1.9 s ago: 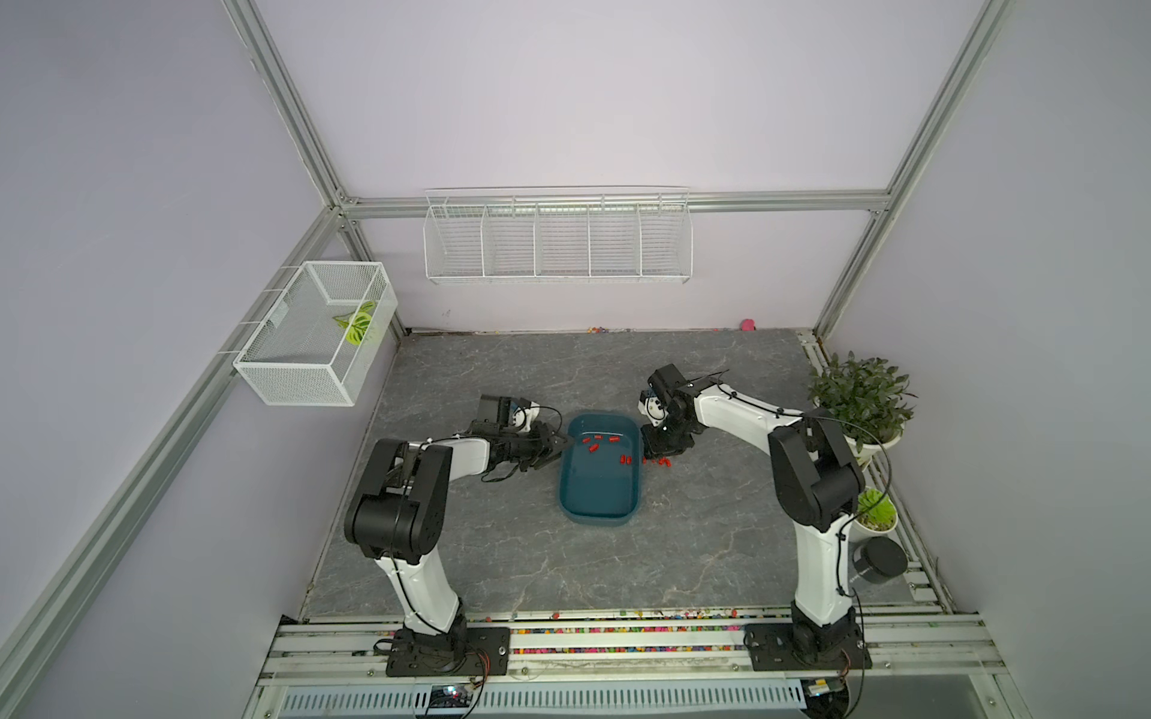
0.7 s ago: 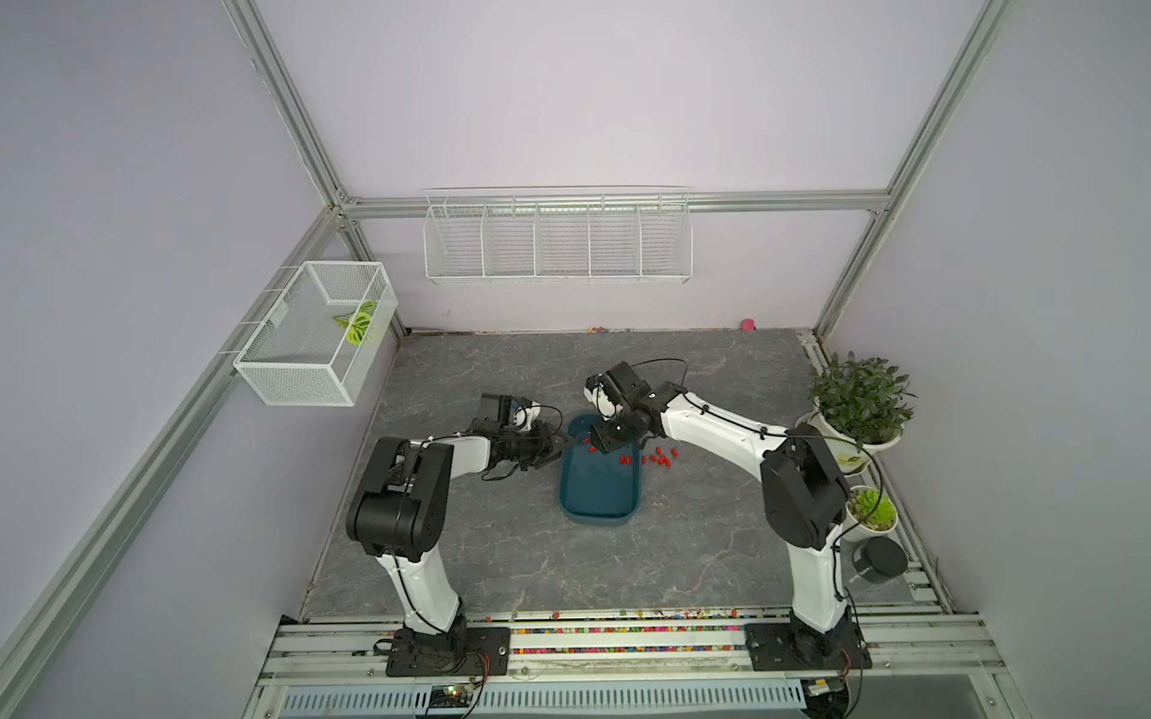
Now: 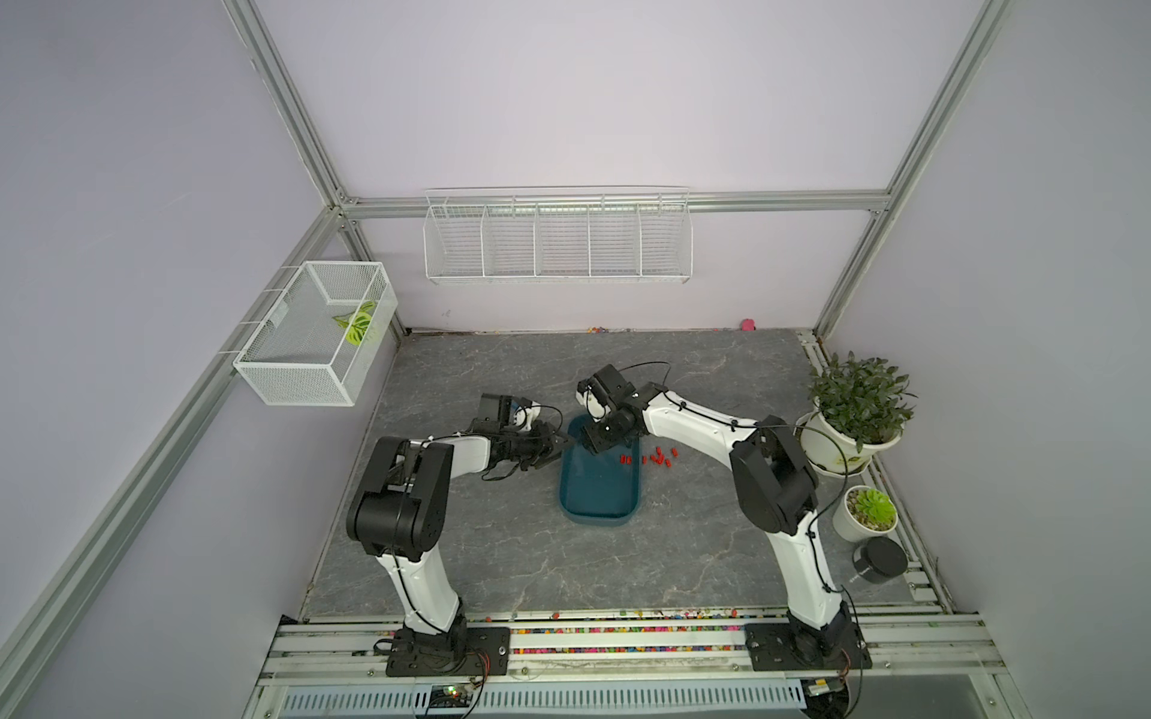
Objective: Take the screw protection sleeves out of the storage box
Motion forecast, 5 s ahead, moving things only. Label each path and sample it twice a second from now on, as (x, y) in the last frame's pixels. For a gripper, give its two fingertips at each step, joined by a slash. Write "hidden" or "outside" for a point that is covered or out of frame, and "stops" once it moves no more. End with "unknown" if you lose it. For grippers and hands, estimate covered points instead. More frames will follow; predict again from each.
right gripper: (592, 448)/(602, 442) (588, 449)/(599, 444) (588, 451)/(599, 445) (589, 451)/(598, 447) (592, 451)/(597, 448) (592, 451)/(597, 448) (595, 449)/(601, 446) (602, 446)/(607, 442) (639, 436)/(645, 432) (652, 445)/(658, 441) (653, 450)/(658, 446)

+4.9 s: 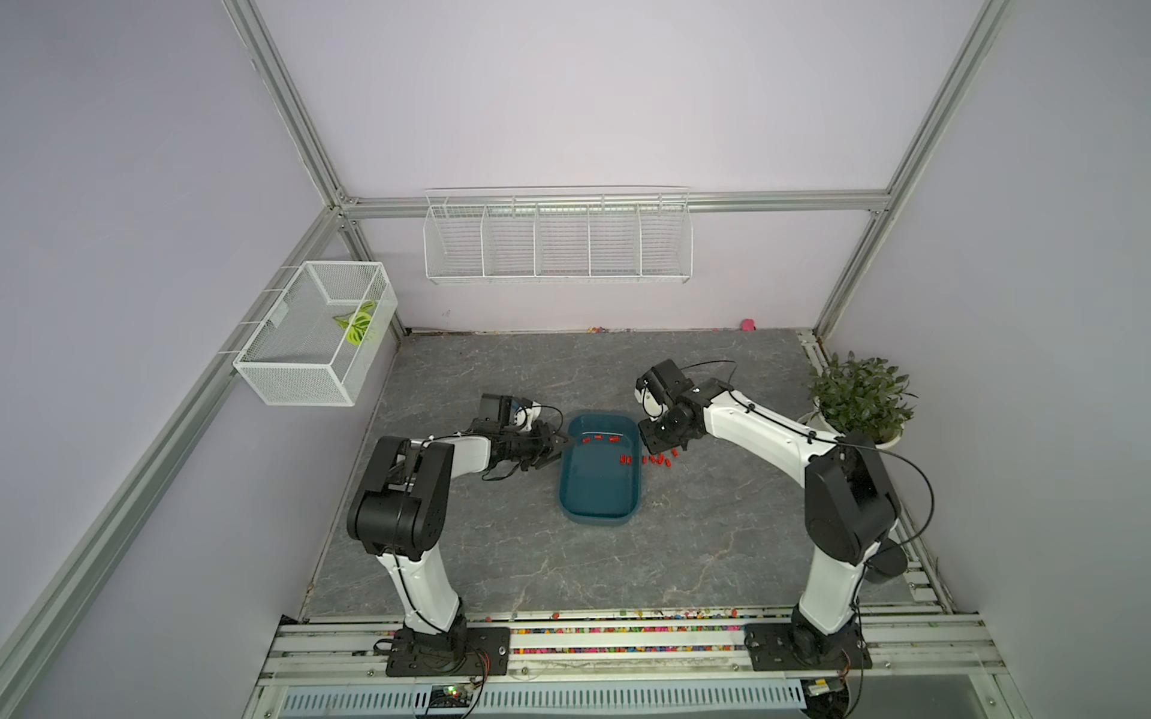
right gripper: (653, 449)/(658, 446) (653, 453)/(658, 449) (653, 453)/(660, 449) (647, 446)/(655, 442) (639, 437)/(649, 432) (629, 433)/(640, 427) (618, 446)/(629, 441) (608, 454)/(619, 447) stops

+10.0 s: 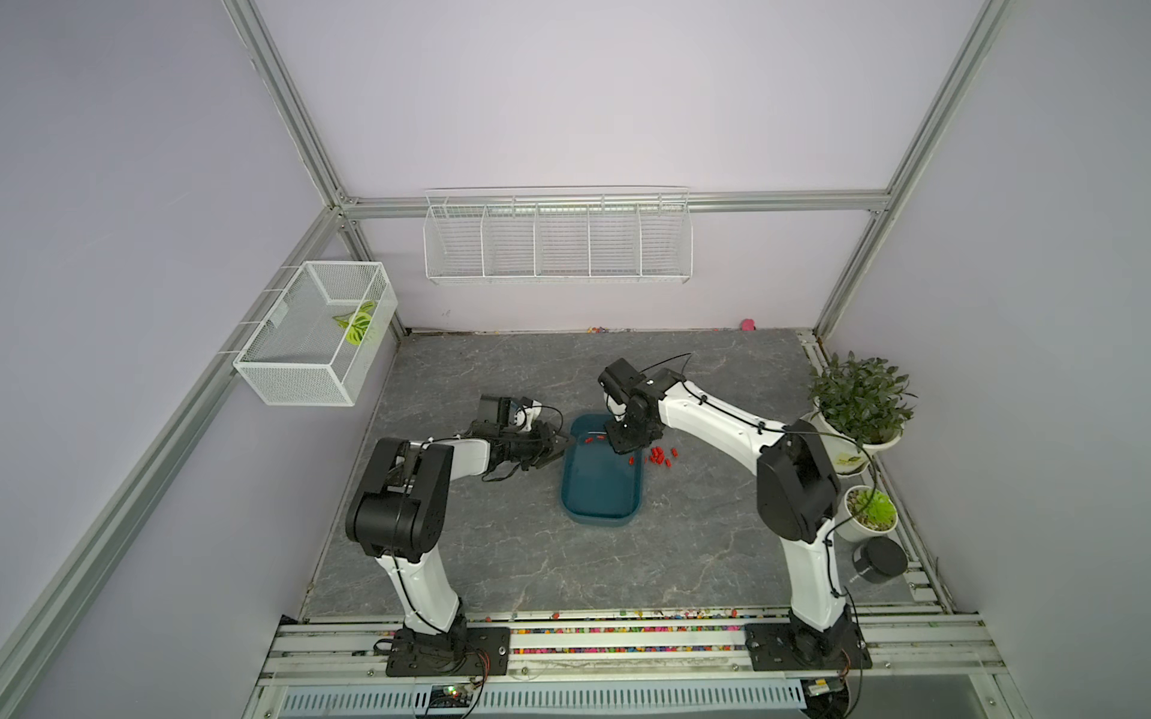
right gripper: (619, 449)/(624, 446) (653, 440)/(658, 437) (678, 453)/(683, 451) (683, 457)/(689, 455) (680, 466)/(685, 464) (680, 467)/(685, 465) (677, 467)/(686, 464) (673, 453)/(684, 449) (647, 441)/(657, 436) (624, 453)/(635, 447) (610, 465)/(621, 458)

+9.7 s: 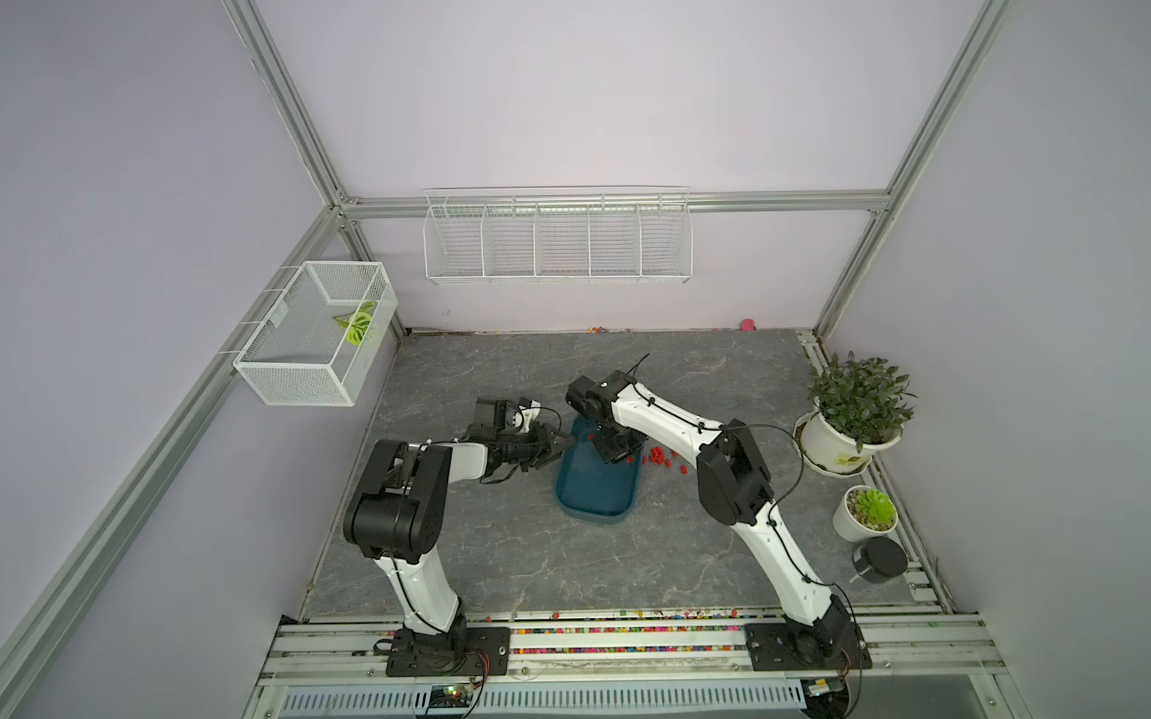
right gripper: (617, 462)/(628, 455) (619, 462)/(629, 455) (620, 460)/(628, 455) (619, 461)/(625, 456) (617, 462)/(622, 458) (609, 459)/(615, 455) (607, 449)/(613, 445) (628, 446)/(634, 443) (662, 457)/(667, 453) (668, 465)/(673, 462) (664, 472)/(669, 468)

